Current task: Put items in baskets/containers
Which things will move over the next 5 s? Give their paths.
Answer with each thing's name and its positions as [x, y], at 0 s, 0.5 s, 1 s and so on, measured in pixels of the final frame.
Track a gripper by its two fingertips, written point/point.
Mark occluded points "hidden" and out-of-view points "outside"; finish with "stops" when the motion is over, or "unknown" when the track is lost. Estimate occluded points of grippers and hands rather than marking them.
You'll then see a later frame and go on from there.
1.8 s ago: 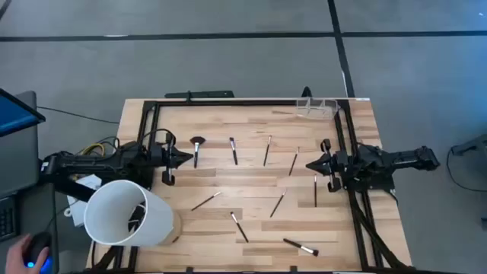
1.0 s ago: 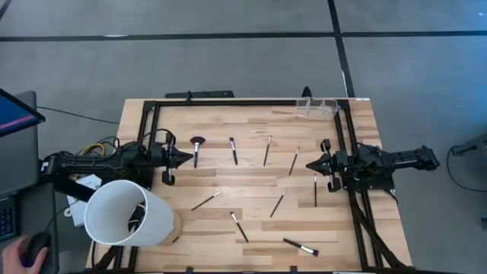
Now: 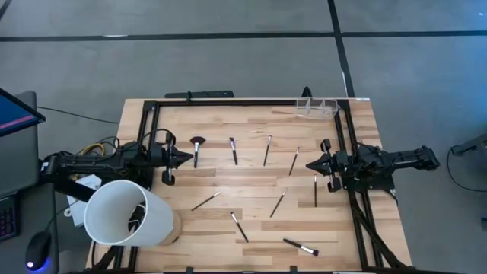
robot's left gripper: [194, 156]/[194, 156] [194, 156]/[194, 156] [194, 156]/[194, 156] [191, 153]/[191, 153] [191, 147]/[191, 147] [204, 139]/[205, 140] [204, 123]/[207, 127] [204, 118]/[206, 122] stops
robot's right gripper: [305, 166]/[305, 166] [305, 166]/[305, 166] [305, 166]/[305, 166] [307, 163]/[307, 163] [306, 152]/[306, 152] [299, 151]/[300, 149] [300, 154]/[303, 152] [311, 177]/[315, 176] [316, 181]/[320, 180] stops

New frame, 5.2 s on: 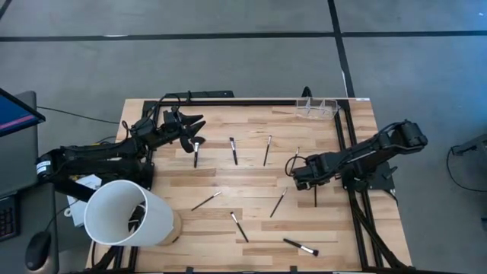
thin black makeup brush: [315, 190] [318, 191] [318, 180] [317, 164] [318, 140] [319, 116] [316, 98] [315, 89] [319, 92] [319, 93] [324, 92]
robot's right gripper: [314, 183]/[317, 182] [316, 184]/[316, 183] [315, 178]/[315, 178] [310, 148]/[310, 148] [329, 113]/[329, 112] [325, 101]/[325, 101] [309, 89]/[309, 89] [311, 79]/[311, 79] [318, 82]/[318, 82] [315, 85]/[315, 85] [323, 84]/[323, 84]

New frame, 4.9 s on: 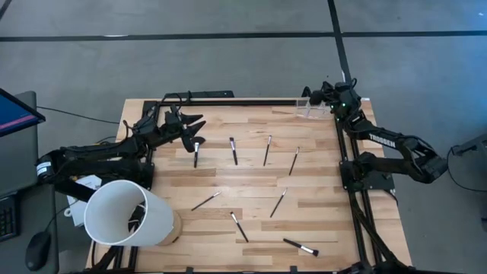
thin black makeup brush: [324, 91] [321, 95] [317, 98] [313, 101] stops
robot's left gripper: [204, 116]/[206, 121] [203, 115]/[206, 120] [203, 115]/[206, 121] [205, 119]/[207, 124] [206, 121]/[208, 127] [206, 121]/[208, 127] [206, 121]/[208, 127] [208, 127]/[209, 132] [211, 138]/[212, 143] [213, 150]/[212, 155] [213, 151]/[212, 156]
robot's right gripper: [323, 83]/[323, 83] [321, 85]/[321, 85] [313, 93]/[313, 93] [311, 96]/[311, 96] [311, 93]/[314, 93] [308, 95]/[312, 94] [296, 122]/[299, 121] [295, 151]/[298, 150] [297, 157]/[300, 157] stops

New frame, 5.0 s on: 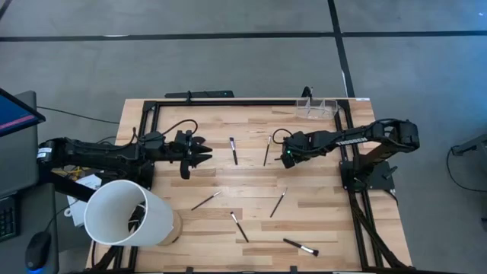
thin black makeup brush: [291, 158] [291, 158] [291, 158] [291, 158] [291, 158] [291, 158] [290, 157] [282, 158] [278, 167] stops
robot's left gripper: [213, 151]/[212, 156] [213, 151]/[212, 156] [213, 151]/[212, 156] [213, 151]/[212, 156] [213, 151]/[212, 156] [213, 151]/[212, 156] [213, 150]/[212, 156] [218, 155]/[218, 159] [235, 161]/[235, 165] [231, 154]/[230, 160] [222, 144]/[222, 150]
robot's right gripper: [296, 156]/[299, 154] [297, 158]/[299, 155] [298, 158]/[299, 155] [298, 158]/[299, 155] [298, 157]/[299, 155] [298, 158]/[299, 155] [300, 160]/[300, 159] [291, 155]/[291, 155] [280, 158]/[280, 158] [285, 154]/[287, 152] [283, 155]/[287, 155]

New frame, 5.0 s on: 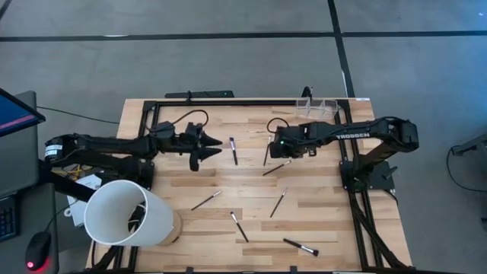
thin silver-tipped makeup brush: [267, 151] [267, 151] [267, 151] [267, 151] [267, 151] [269, 152] [273, 153] [276, 149] [277, 140] [278, 133] [277, 132]
robot's left gripper: [222, 144]/[222, 150] [218, 137]/[217, 144] [214, 135]/[211, 142] [213, 140]/[211, 147] [213, 138]/[211, 145] stops
robot's right gripper: [283, 155]/[287, 155] [279, 166]/[284, 166] [265, 147]/[270, 148] [265, 138]/[270, 138] [267, 140]/[272, 140] [267, 143]/[270, 143] [270, 146]/[272, 145] [274, 149]/[275, 149] [270, 136]/[270, 136] [284, 120]/[284, 120] [278, 125]/[279, 125]

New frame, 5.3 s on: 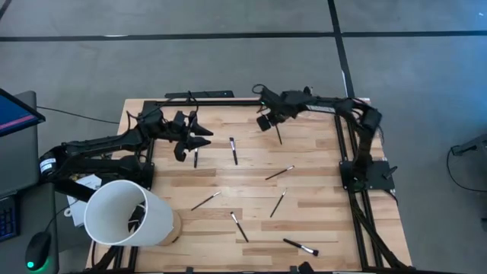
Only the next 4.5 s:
thin silver-tipped makeup brush: [277, 131] [277, 131] [277, 131] [277, 131] [278, 130] [279, 129] [279, 130] [283, 111] hidden [318, 94]
robot's right gripper: [273, 120]/[276, 119] [275, 124]/[277, 122] [273, 125]/[276, 123] [275, 126]/[278, 125] [277, 129]/[277, 128] [276, 128]/[276, 128] [274, 127]/[274, 127] [277, 104]/[277, 104] [310, 93]/[310, 93] [318, 89]/[318, 89]

